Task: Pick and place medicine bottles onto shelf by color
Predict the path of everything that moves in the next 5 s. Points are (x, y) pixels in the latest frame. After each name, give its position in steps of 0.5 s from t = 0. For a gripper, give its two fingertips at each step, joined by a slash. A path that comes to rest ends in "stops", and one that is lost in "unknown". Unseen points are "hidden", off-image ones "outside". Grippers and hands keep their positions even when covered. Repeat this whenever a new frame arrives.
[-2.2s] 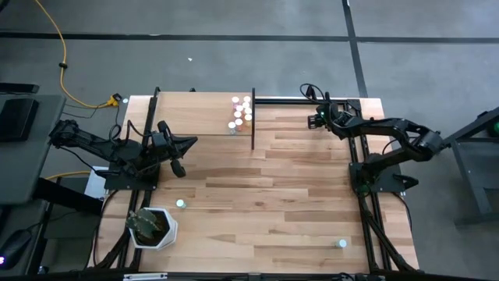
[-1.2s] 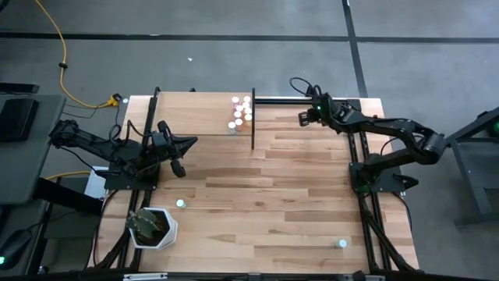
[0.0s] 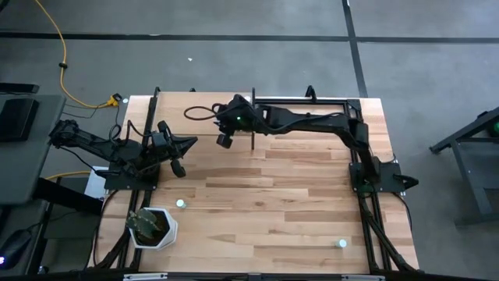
robot's left gripper: (198, 138)/(198, 138) (198, 138)/(198, 138) (198, 138)/(198, 138) (198, 138)/(198, 138) (198, 138)/(198, 138) (198, 138)/(198, 138) (198, 139)/(198, 139) (198, 139)/(198, 139) (199, 138)/(199, 138) (218, 153)/(220, 159) (183, 182)/(187, 193)
robot's right gripper: (215, 121)/(217, 116) (220, 118)/(223, 113) (223, 117)/(226, 112) (223, 118)/(226, 112) (223, 118)/(226, 112) (223, 119)/(227, 111) (221, 115)/(226, 104) (270, 125)/(275, 113) (291, 158)/(295, 147) stops

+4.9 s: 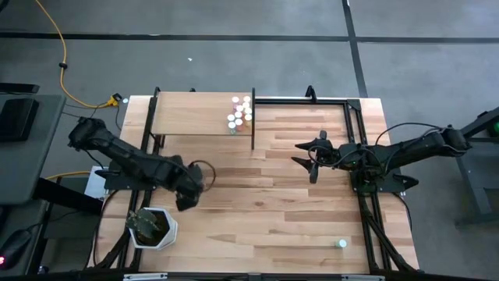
robot's left gripper: (185, 179)/(188, 190) (179, 194)/(186, 204) (176, 197)/(183, 206) (179, 200)/(185, 209) (179, 201)/(183, 208) (184, 200)/(187, 205) (209, 134)/(212, 140) (215, 106)/(218, 110) (222, 106)/(225, 110) (225, 106)/(229, 110) (226, 107)/(229, 111)

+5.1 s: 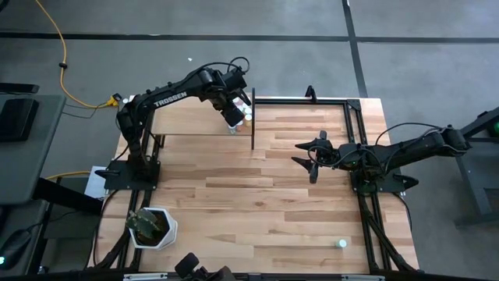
white-capped green medicine bottle: (245, 105) (239, 106) (234, 107) stops
robot's left gripper: (226, 107)/(229, 111) (225, 106)/(230, 113) (225, 100)/(230, 107) (218, 100)/(222, 105) (219, 113)/(219, 113) (226, 113)/(226, 113) (219, 110)/(219, 110) (220, 134)/(220, 134) (217, 153)/(217, 153) stops
robot's right gripper: (291, 157)/(294, 146) (291, 157)/(294, 146) (291, 157)/(294, 146) (291, 157)/(294, 146) (291, 157)/(295, 147) (291, 157)/(295, 147) (291, 157)/(295, 147) (291, 158)/(295, 147) (289, 167)/(289, 156) (320, 205)/(324, 194) (342, 232)/(351, 223)

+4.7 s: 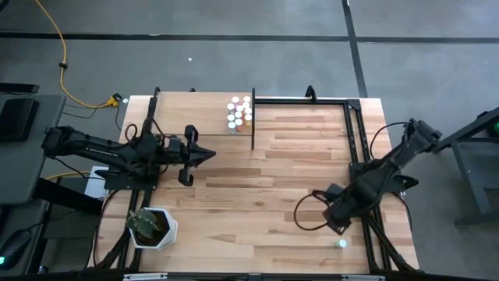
white-capped green medicine bottle: (341, 244) (341, 244) hidden hidden hidden (290, 220) (270, 197) (241, 171) (225, 162) hidden hidden
robot's left gripper: (216, 154)/(216, 154) (216, 154)/(216, 154) (216, 154)/(216, 154) (216, 154)/(216, 154) (216, 154)/(216, 154) (216, 154)/(216, 154) (216, 159)/(215, 162) (222, 153)/(222, 153) (224, 157)/(224, 157) (225, 152)/(225, 152) (226, 151)/(226, 151)
robot's right gripper: (341, 219)/(349, 210) (338, 242)/(347, 234) (341, 250)/(350, 242) (340, 247)/(349, 241) (341, 246)/(346, 243) (315, 244)/(318, 240) (276, 194)/(277, 188) (243, 172)/(243, 165) (233, 161)/(233, 155) (229, 158)/(230, 152) (226, 155)/(226, 148)

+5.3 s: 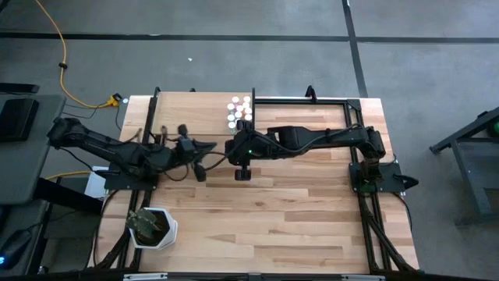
robot's left gripper: (218, 145)/(218, 145) (201, 142)/(201, 142) (199, 138)/(199, 138) (200, 139)/(200, 139) (200, 139)/(200, 139) (200, 140)/(200, 140) (200, 140)/(200, 140) (200, 140)/(200, 140) (200, 140)/(200, 140) (202, 144)/(202, 144) (199, 134)/(199, 134)
robot's right gripper: (226, 153)/(226, 147) (220, 102)/(222, 96) (219, 95)/(222, 90) (222, 97)/(225, 93) (225, 100)/(228, 96) (225, 103)/(228, 98) (225, 104)/(228, 99) (224, 105)/(229, 98) (228, 92)/(232, 82) (266, 122)/(270, 112) (287, 141)/(289, 131)

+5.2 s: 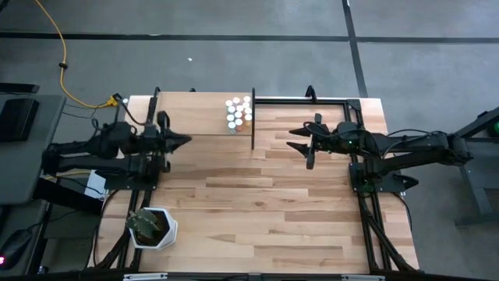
robot's left gripper: (193, 138)/(193, 138) (200, 156)/(200, 156) stops
robot's right gripper: (286, 142)/(288, 132) (286, 142)/(288, 132) (299, 149)/(300, 139) (319, 149)/(319, 140) (312, 157)/(313, 148) stops

